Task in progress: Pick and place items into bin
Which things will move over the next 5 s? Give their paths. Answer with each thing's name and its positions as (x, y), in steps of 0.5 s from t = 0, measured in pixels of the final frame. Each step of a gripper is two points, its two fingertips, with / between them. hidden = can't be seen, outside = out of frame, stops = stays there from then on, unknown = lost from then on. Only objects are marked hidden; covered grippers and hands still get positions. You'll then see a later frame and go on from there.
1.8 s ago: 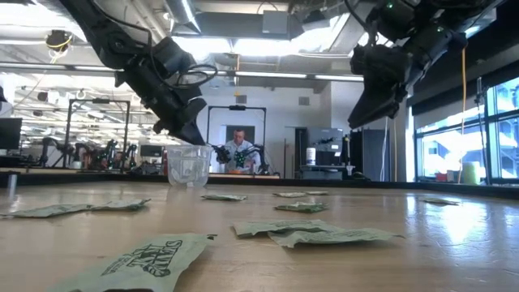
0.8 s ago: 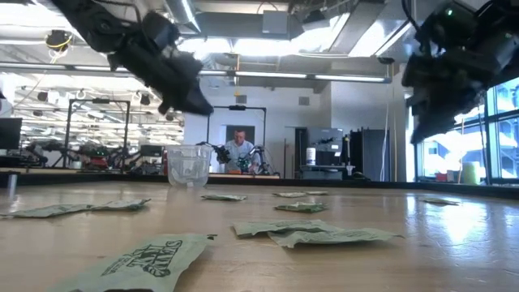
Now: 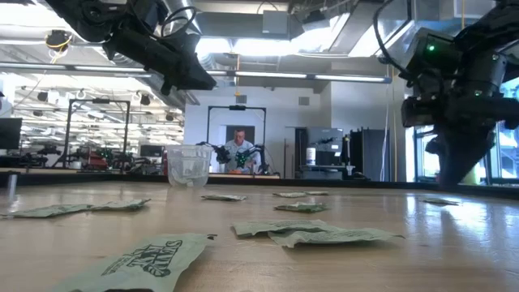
green sweetener packet: (440, 201) (436, 201) (432, 200) (427, 198) (390, 170) (323, 98) (259, 76) (221, 104) (196, 135) stops
robot's left gripper: (212, 87)/(215, 84) (212, 87)/(215, 84) (212, 87)/(215, 85) (212, 90)/(214, 87) (215, 88)/(217, 85) (228, 71)/(227, 67) (175, 114)/(174, 110) (109, 140)/(111, 136) (96, 141)/(98, 137) (97, 141)/(99, 137) (101, 141)/(103, 137)
robot's right gripper: (447, 190)/(444, 191) (452, 204)/(448, 204) (454, 213)/(450, 212) (449, 212)/(449, 212) (403, 175)/(403, 175) (325, 95)/(325, 95) (266, 74)/(266, 74) (217, 111)/(217, 111) (201, 140)/(201, 140) stops

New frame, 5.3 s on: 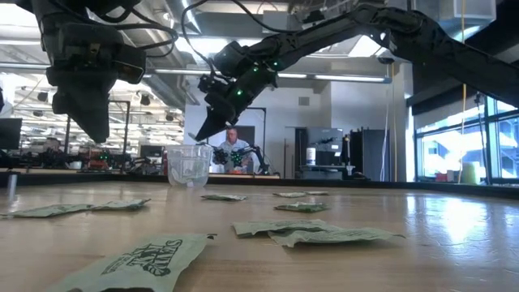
green sweetener packet: (194, 137) (194, 137) (190, 163) (188, 174) stops
green sweetener packet: (316, 193) (316, 193) (316, 193) (316, 193) (316, 193) (316, 193) (316, 193) (315, 193) (310, 190) (285, 154) (229, 91)
robot's left gripper: (101, 141)/(104, 137) (103, 141)/(105, 137) (103, 141)/(105, 137) (103, 141)/(105, 137) (104, 141)/(106, 138) (108, 141)/(110, 138) (120, 140)/(121, 137) stops
robot's right gripper: (197, 138)/(198, 138) (197, 138)/(198, 138) (201, 134)/(202, 134) (242, 126)/(241, 129) (257, 126)/(258, 128) (271, 121)/(273, 123) (312, 173)/(312, 174) (302, 184)/(301, 184) (304, 199)/(304, 199) (285, 163)/(285, 163) (225, 67)/(225, 67)

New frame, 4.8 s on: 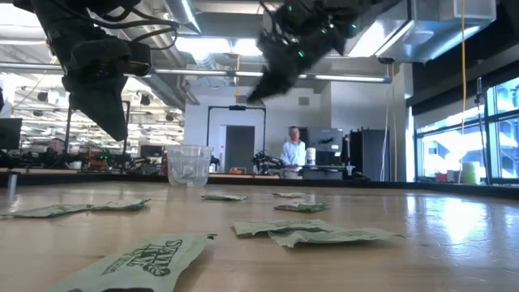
green sweetener packet: (251, 102) (195, 73) (194, 97) (192, 121) (191, 144) (189, 157) (188, 170) (187, 175) stops
robot's right gripper: (246, 101)/(246, 101) (197, 72)/(198, 72) (187, 136)/(187, 136) (192, 141)/(192, 141) (191, 141)/(193, 141) (194, 128)/(197, 129) (221, 126)/(222, 128) (261, 131)/(260, 132) (306, 180)/(302, 180) (299, 186)/(295, 185) (301, 199)/(297, 198)

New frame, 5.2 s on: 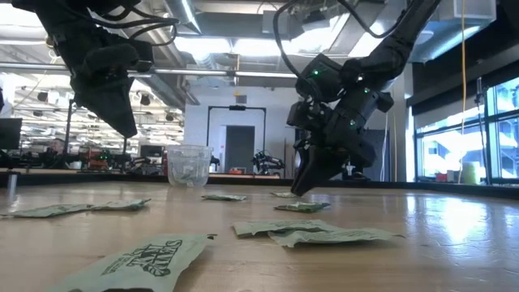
green sweetener packet: (286, 195) (258, 155) (230, 114) (191, 85) (190, 131) (190, 157) (187, 174) (187, 174) (187, 174) (187, 174) hidden
robot's left gripper: (131, 136)/(133, 135) (130, 136)/(133, 135) (125, 138)/(128, 136) (125, 138)/(127, 136) (123, 139)/(125, 137) (123, 139)/(125, 137) (123, 139)/(125, 137) (153, 124)/(155, 122) (220, 126)/(220, 123) (221, 169)/(219, 168) (224, 179)/(221, 179)
robot's right gripper: (301, 200)/(298, 199) (298, 198)/(298, 198) (237, 117)/(237, 117) (196, 68)/(197, 68) (197, 137)/(197, 137) (198, 141)/(198, 141) (203, 133)/(204, 133) (244, 95)/(244, 98) (298, 90)/(299, 91) (312, 97)/(314, 99) (312, 97)/(314, 100)

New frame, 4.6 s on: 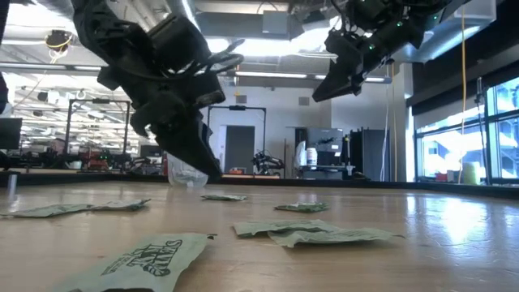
green sweetener packet: (224, 197) (225, 196) (226, 196) (229, 185) (233, 135) (204, 107) (191, 142) (189, 169) stops
robot's left gripper: (219, 176)/(217, 176) (224, 179)/(222, 179) (220, 195)/(217, 196) (220, 196)/(220, 196) (240, 114)/(240, 113) (200, 107)/(201, 107) (187, 140)/(187, 140) (188, 137)/(192, 138) (217, 77)/(218, 74) (215, 59)/(214, 55) (158, 57)/(155, 53)
robot's right gripper: (313, 98)/(314, 100) (312, 97)/(314, 100) (312, 97)/(314, 100) (312, 97)/(314, 100) (312, 97)/(314, 100) (309, 94)/(311, 96) (306, 90)/(308, 92) (306, 90)/(308, 92) (303, 78)/(302, 80) (295, 55)/(294, 59) (305, 96)/(300, 101)

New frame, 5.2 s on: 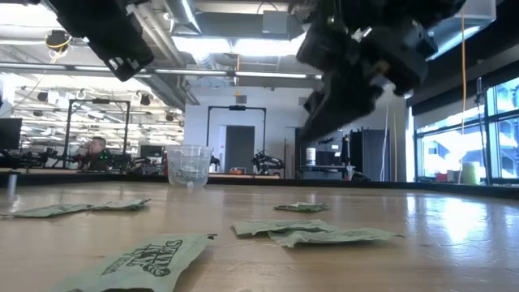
green sweetener packet: (301, 208) (301, 208) (293, 192) (272, 150) (230, 79) (214, 92) (194, 134) (192, 136) (187, 170) stops
robot's left gripper: (145, 56)/(142, 52) (137, 53)/(134, 48) (138, 55)/(135, 51) (134, 61)/(131, 56) (135, 80)/(134, 77) (158, 82)/(158, 79) (158, 82)/(159, 78) (158, 82)/(159, 78) (157, 82)/(158, 79) (155, 82)/(154, 79) (139, 138)/(131, 136)
robot's right gripper: (303, 142)/(298, 145) (320, 200)/(314, 200) (317, 210)/(316, 210) (285, 152)/(285, 152) (230, 74)/(230, 74) (217, 96)/(217, 96) (202, 135)/(202, 135) (200, 138)/(200, 138) (198, 133)/(199, 133) (223, 80)/(225, 82) (263, 55)/(265, 59)

